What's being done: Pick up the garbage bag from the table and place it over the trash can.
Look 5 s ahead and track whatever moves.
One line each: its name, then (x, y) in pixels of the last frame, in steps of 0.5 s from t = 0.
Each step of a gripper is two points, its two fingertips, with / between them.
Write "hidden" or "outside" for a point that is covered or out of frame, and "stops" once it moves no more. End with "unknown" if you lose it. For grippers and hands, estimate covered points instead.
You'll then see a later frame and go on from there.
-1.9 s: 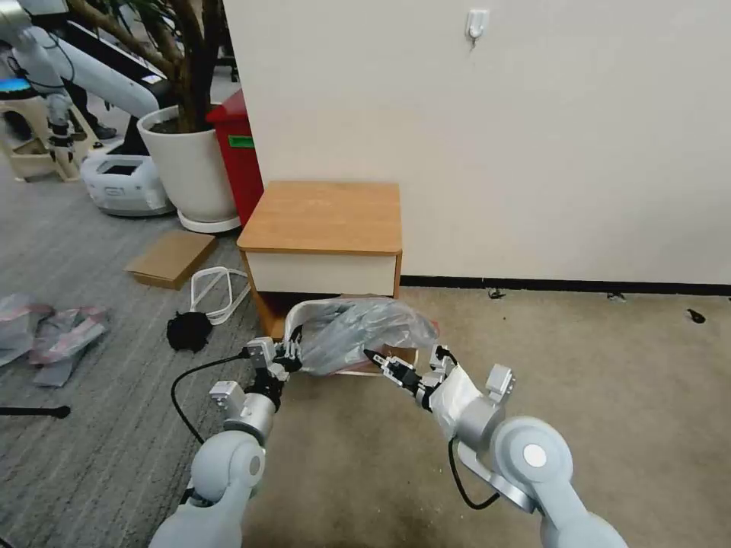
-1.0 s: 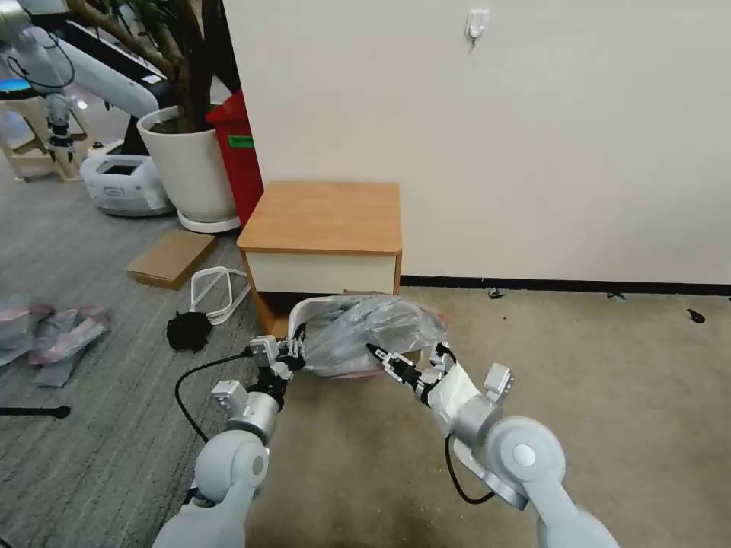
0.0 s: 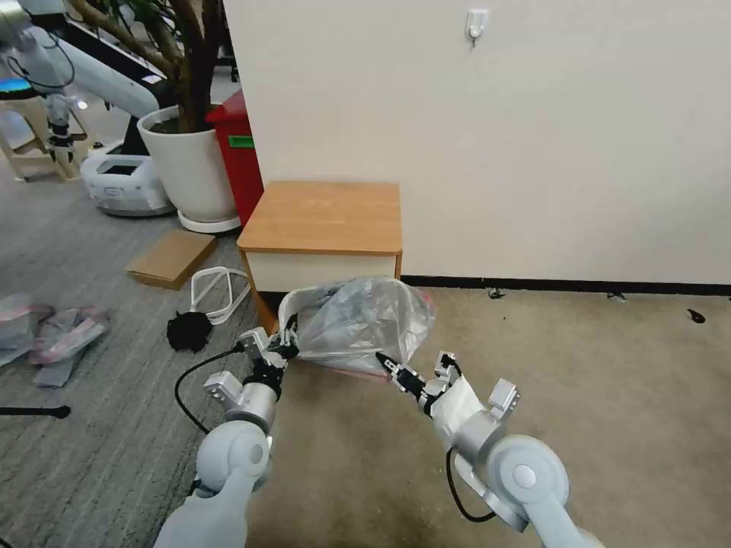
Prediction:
translucent gray garbage bag: (365, 326) (367, 324) (370, 330) (363, 330) (348, 329) (342, 339) (343, 351) (349, 366) stops
white trash can: (347, 325) (347, 323) (353, 329) (346, 329) (333, 327) (326, 334) (328, 343) (336, 356) (336, 355) (342, 360) (346, 364)
robot's left gripper: (293, 315)/(295, 314) (294, 317)/(296, 316) (300, 329)/(302, 328) (295, 330)/(297, 329) (279, 324)/(281, 323) (273, 329)/(275, 328) (275, 331)/(277, 331) (283, 342)/(285, 342) (284, 342)/(286, 341) (287, 343)/(289, 342) (291, 344)/(293, 343)
robot's right gripper: (378, 356)/(378, 356) (389, 361)/(389, 360) (394, 363)/(393, 363) (399, 366)/(396, 364) (414, 372)/(392, 368) (448, 356)/(425, 360) (433, 355)/(421, 362) (418, 356)/(409, 362) (412, 359)/(406, 363) (412, 363)/(411, 363) (413, 366)/(413, 366)

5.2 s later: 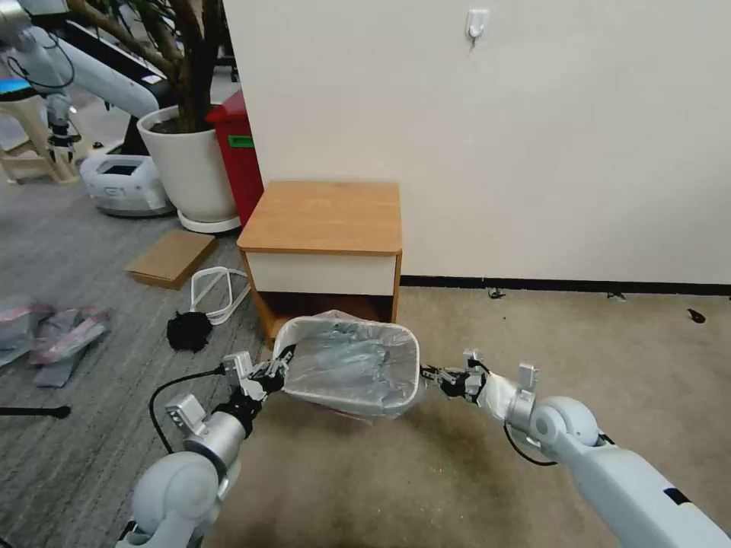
translucent gray garbage bag: (351, 364) (354, 366) (355, 368) (344, 361) (333, 350) (335, 355) (345, 361) (360, 366) (372, 370) (384, 375) (395, 380)
white trash can: (347, 365) (351, 367) (351, 369) (339, 360) (328, 351) (331, 356) (341, 364) (356, 369) (369, 374) (380, 379) (391, 384)
robot's left gripper: (293, 344)/(295, 344) (298, 344)/(300, 344) (298, 345)/(300, 345) (282, 338)/(284, 337) (274, 335)/(276, 335) (276, 338)/(278, 337) (287, 338)/(289, 338) (307, 338)/(310, 339) (320, 343)/(323, 343) (328, 343)/(331, 344) (341, 346)/(344, 347)
robot's right gripper: (414, 367)/(413, 367) (409, 365)/(409, 365) (411, 367)/(411, 367) (417, 366)/(413, 368) (443, 359)/(423, 369) (464, 304)/(431, 334) (406, 315)/(377, 366) (386, 340)/(373, 370) (383, 361)/(383, 362) (383, 368)/(383, 368) (387, 376)/(387, 377)

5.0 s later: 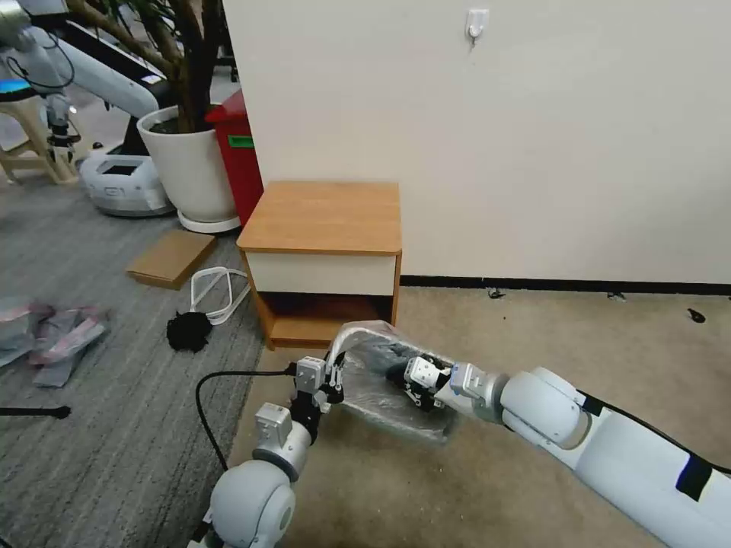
translucent gray garbage bag: (395, 380) (406, 387) (417, 394) (419, 395) (419, 394) (418, 394) (418, 395) (404, 383) (387, 376) (384, 383) (382, 398)
white trash can: (391, 384) (402, 390) (413, 397) (416, 398) (416, 397) (415, 397) (415, 397) (401, 385) (382, 379) (377, 386) (376, 402)
robot's left gripper: (341, 346)/(344, 347) (354, 351)/(356, 351) (362, 354)/(365, 355) (365, 355)/(368, 356) (363, 355)/(366, 356) (363, 355)/(366, 356) (364, 356)/(367, 357) (346, 349)/(349, 349) (327, 347)/(329, 347) (314, 374)/(316, 373) (313, 402)/(315, 401)
robot's right gripper: (387, 376)/(387, 377) (393, 383)/(392, 383) (394, 386)/(393, 387) (398, 388)/(398, 388) (397, 389)/(397, 390) (393, 389)/(393, 389) (394, 387)/(394, 387) (384, 377)/(384, 378) (399, 345)/(398, 345) (471, 257)/(450, 273) (507, 271)/(458, 296)

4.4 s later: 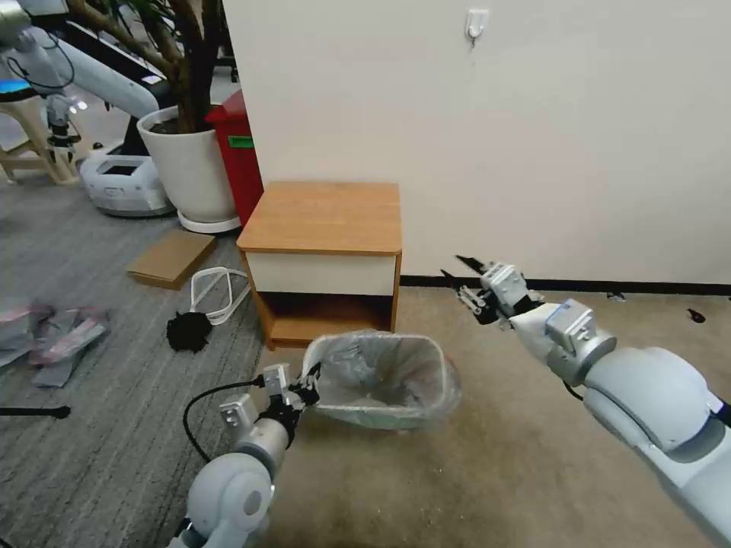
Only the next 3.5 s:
translucent gray garbage bag: (385, 380) (382, 395) (380, 410) (378, 423) stops
white trash can: (377, 382) (377, 399) (376, 415) (376, 428) stops
robot's left gripper: (318, 364)/(321, 363) (314, 399)/(316, 398) (307, 412)/(312, 410) (297, 413)/(323, 403) (290, 412)/(332, 398) (257, 354)/(305, 351) (176, 335)/(240, 336) (189, 365)/(249, 364)
robot's right gripper: (455, 261)/(442, 274) (501, 272)/(456, 295) (515, 269)/(462, 294) (518, 266)/(465, 291) (518, 267)/(467, 291) (537, 251)/(482, 269) (578, 266)/(513, 281) (526, 321)/(473, 336)

